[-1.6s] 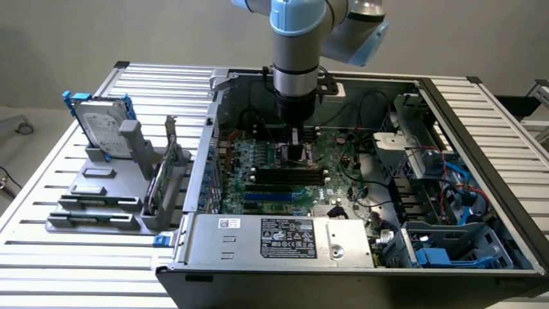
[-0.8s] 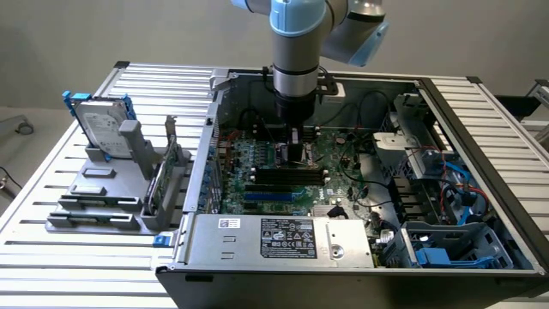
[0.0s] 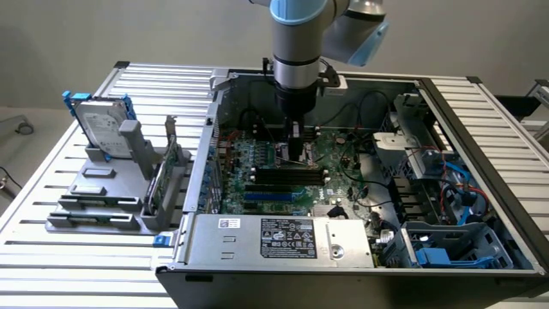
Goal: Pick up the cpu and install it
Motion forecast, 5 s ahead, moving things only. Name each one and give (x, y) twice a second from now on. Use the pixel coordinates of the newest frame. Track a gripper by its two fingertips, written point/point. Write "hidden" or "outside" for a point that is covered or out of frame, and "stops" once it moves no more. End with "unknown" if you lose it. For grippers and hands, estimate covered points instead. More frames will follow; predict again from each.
gripper: (294, 160)/(293, 140) (295, 154)/(293, 135) (295, 148)/(294, 134) (294, 141)/(294, 135) (291, 135)/(291, 135) (285, 135)/(285, 134) (281, 134)/(281, 134) (281, 134)/(281, 134) (281, 134)/(281, 134) (281, 134)/(281, 134) (290, 131)/(290, 131)

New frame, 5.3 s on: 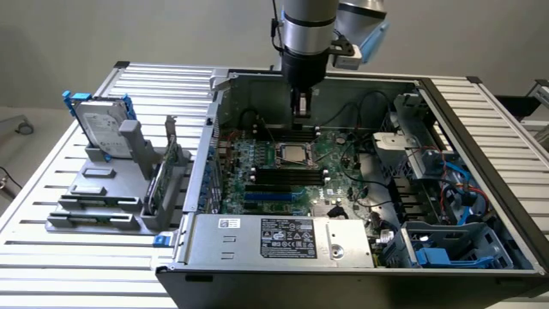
gripper: (297, 129)/(297, 129) (308, 126)/(308, 126) (320, 127)/(320, 127) (331, 127)/(331, 127) (342, 128)/(342, 128) (347, 132)/(347, 131) (346, 135)/(346, 135) (345, 138)/(345, 138) (343, 140)/(343, 140) (336, 140)/(336, 140) (329, 140)/(329, 140)

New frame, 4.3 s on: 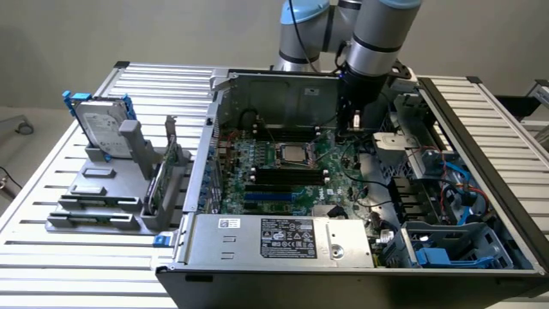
metal CPU socket retention plate: (323, 147) (319, 145) (314, 144) (309, 143) (298, 150) (294, 153) stops
gripper: (339, 140)/(339, 140) (332, 140)/(332, 140) (325, 140)/(325, 139) (317, 139)/(317, 139) (310, 139)/(310, 139) (304, 138)/(304, 138) (297, 138)/(297, 138) (289, 139)/(289, 139) (283, 142)/(283, 142) (279, 144)/(279, 144) (278, 147)/(278, 147)

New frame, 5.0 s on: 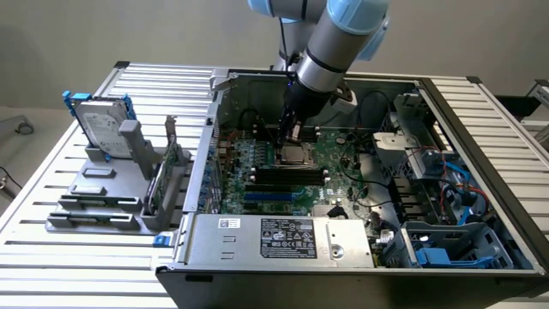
gripper: (278, 147)/(278, 147) (277, 150)/(277, 150) (277, 152)/(277, 152) (276, 152)/(276, 151) (275, 148)/(275, 148) (271, 147)/(271, 147) (267, 144)/(267, 144) (267, 143)/(267, 143) (267, 143)/(267, 143) (267, 143)/(267, 143) (261, 143)/(261, 143)

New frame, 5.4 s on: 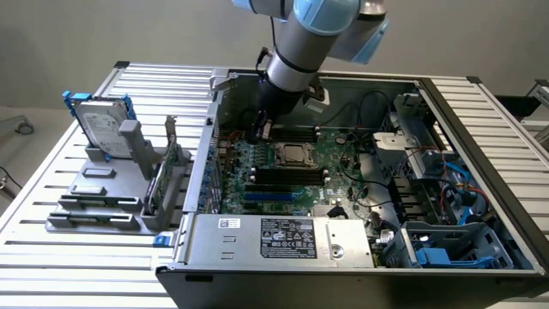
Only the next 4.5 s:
gripper: (253, 143)/(253, 142) (250, 141)/(250, 141) (249, 138)/(249, 138) (249, 136)/(249, 136) (250, 135)/(250, 134) (251, 133)/(251, 133) (251, 131)/(252, 131) (253, 130)/(253, 129) stops

